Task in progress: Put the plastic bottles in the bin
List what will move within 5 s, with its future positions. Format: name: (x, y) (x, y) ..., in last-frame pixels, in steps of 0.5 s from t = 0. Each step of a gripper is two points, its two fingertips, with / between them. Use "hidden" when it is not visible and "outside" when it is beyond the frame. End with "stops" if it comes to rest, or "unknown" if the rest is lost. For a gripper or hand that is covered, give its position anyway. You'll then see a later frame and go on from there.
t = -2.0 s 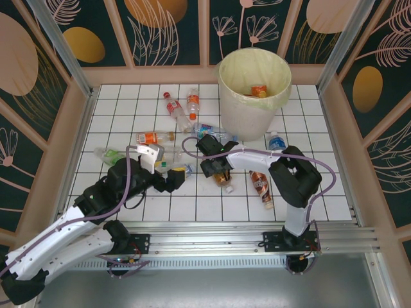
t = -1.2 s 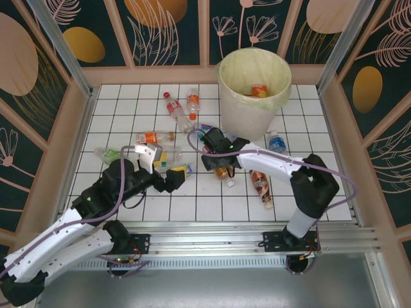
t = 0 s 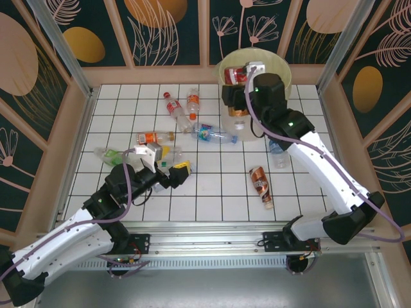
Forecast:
amber bottle with red and gold label: (237, 95) (254, 63) (260, 58) (263, 59) (260, 69) (257, 77) (256, 83) (255, 89) (254, 92) (251, 94) (250, 94)
robot's left gripper: (170, 149)/(188, 162) (172, 149)/(190, 163) (174, 149)/(191, 164) (174, 149)/(191, 164) (176, 151)/(193, 167) stops
robot's right gripper: (227, 87)/(245, 85) (248, 50)/(267, 50) (249, 42)/(268, 43) (257, 48)/(274, 50) (255, 59)/(270, 61) (248, 75)/(263, 77) (247, 85)/(261, 87) (246, 91)/(261, 93) (245, 92)/(261, 94) (244, 90)/(261, 93) (239, 86)/(256, 90)

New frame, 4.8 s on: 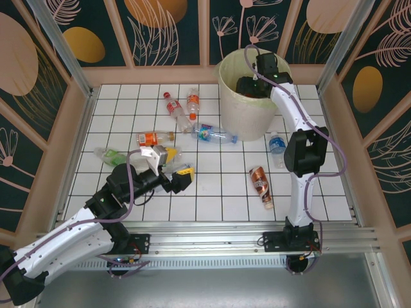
slim clear bottle with white cap: (172, 178) (172, 178) (172, 178) (172, 178) (172, 178) (172, 178) (177, 180) (186, 182) (189, 181) (189, 180) (198, 169)
robot's left gripper: (177, 152)/(193, 168) (177, 153)/(194, 169) (172, 151)/(191, 164) (167, 156)/(188, 165) (171, 165)/(193, 172) (164, 171)/(186, 177) (168, 175)/(185, 180) (184, 176)/(198, 179) (177, 183)/(195, 186) (178, 191)/(193, 194) (188, 186)/(198, 188)
robot's right gripper: (241, 89)/(258, 92) (242, 76)/(258, 80) (241, 72)/(257, 75) (223, 101)/(239, 98) (224, 129)/(239, 124) (229, 137)/(243, 131) (229, 138)/(243, 133) (230, 139)/(245, 135) (232, 140)/(247, 136) (232, 142)/(247, 138) (231, 148)/(247, 147)

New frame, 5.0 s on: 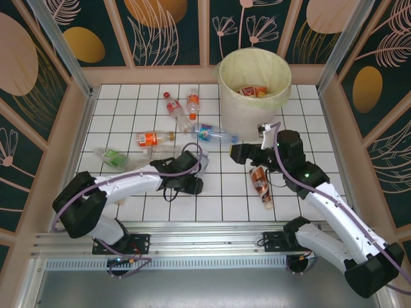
slim clear bottle with white cap: (198, 169) (209, 158) (211, 158) (212, 158) (214, 156) (224, 138) (250, 94) (264, 61) (260, 56) (259, 66) (257, 77)
robot's left gripper: (189, 186)/(198, 188) (205, 175)/(213, 177) (210, 173)/(217, 176) (211, 173)/(217, 176) (210, 172)/(218, 176) (204, 164)/(218, 173) (186, 151)/(203, 166) (183, 153)/(201, 167) stops
robot's right gripper: (231, 148)/(247, 148) (223, 144)/(236, 148) (209, 148)/(221, 152) (207, 148)/(214, 150) (208, 148)/(214, 150) (217, 132)/(224, 132) (248, 80)/(260, 80) (259, 49)/(272, 51) (256, 42)/(269, 44) (255, 53)/(266, 54) (251, 69)/(262, 70)

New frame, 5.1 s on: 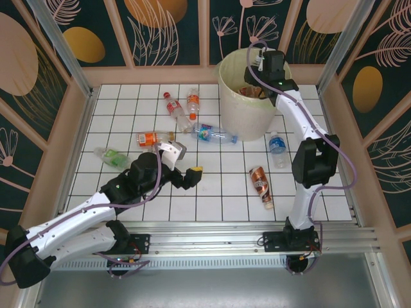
slim clear bottle with white cap: (257, 79) (257, 85) (256, 91) stops
brown coffee bottle: (261, 186) (261, 186) (261, 186) (261, 186) (261, 186) (261, 186) (261, 186) (260, 187) (259, 187) (259, 186) (257, 166)
robot's left gripper: (183, 154)/(201, 168) (183, 155)/(202, 169) (182, 155)/(201, 168) (185, 157)/(204, 169) (194, 159)/(209, 174) (201, 166)/(211, 185) stops
robot's right gripper: (250, 72)/(261, 73) (247, 76)/(261, 78) (245, 71)/(263, 73) (255, 61)/(274, 63) (251, 96)/(271, 98) (253, 153)/(273, 158) (250, 172)/(271, 180) (249, 178)/(268, 185) (250, 178)/(266, 184) (253, 177)/(266, 181) (250, 168)/(263, 171)

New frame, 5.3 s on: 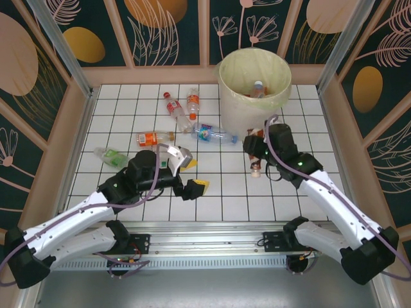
brown coffee bottle: (256, 151) (258, 109) (265, 70) (264, 57) (254, 69) (252, 80) (248, 85) (243, 89) hidden (243, 89) (243, 89)
square clear bottle with green neck band: (164, 155) (164, 155) (164, 155) hidden hidden hidden hidden hidden hidden (161, 160) (160, 162)
robot's left gripper: (197, 164)/(209, 183) (189, 156)/(203, 174) (182, 153)/(200, 166) (182, 152)/(201, 164) (177, 150)/(197, 164) (178, 151)/(197, 166) (175, 153)/(195, 168) (169, 151)/(190, 165) (159, 151)/(181, 163) (145, 156)/(167, 165) (144, 160)/(165, 169)
robot's right gripper: (248, 141)/(260, 144) (249, 99)/(263, 99) (260, 56)/(275, 58) (257, 41)/(271, 43) (247, 61)/(260, 63) (245, 74)/(258, 76) (242, 73)/(258, 76) (242, 64)/(261, 68) (233, 73)/(253, 73) (222, 106)/(240, 103) (220, 113)/(237, 109)

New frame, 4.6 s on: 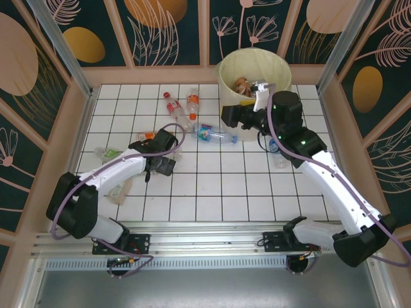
square clear bottle with green neck band: (161, 160) (160, 162) (159, 163) (164, 165) (174, 160) (189, 155) (198, 157) (203, 150) (208, 142) (213, 133) (251, 86)
orange-label bottle with tan cap: (154, 137) (154, 134) (153, 131) (150, 125) (147, 121) (146, 121) (147, 121) (148, 121) (149, 121) (150, 121) (152, 121)
robot's left gripper: (144, 157)/(166, 166) (144, 162)/(165, 170) (149, 156)/(168, 164) (158, 162)/(174, 168) (167, 165)/(178, 168) (189, 154)/(197, 157) (199, 154)/(205, 158) (203, 156)/(208, 160) (204, 154)/(210, 160) (198, 147)/(207, 158) (183, 146)/(197, 159)
robot's right gripper: (222, 108)/(240, 104) (220, 113)/(237, 110) (221, 115)/(239, 111) (223, 116)/(241, 113) (225, 124)/(241, 123) (218, 135)/(230, 137) (198, 141)/(210, 141) (198, 140)/(205, 140) (199, 139)/(205, 139) (210, 114)/(217, 114) (258, 64)/(267, 66)

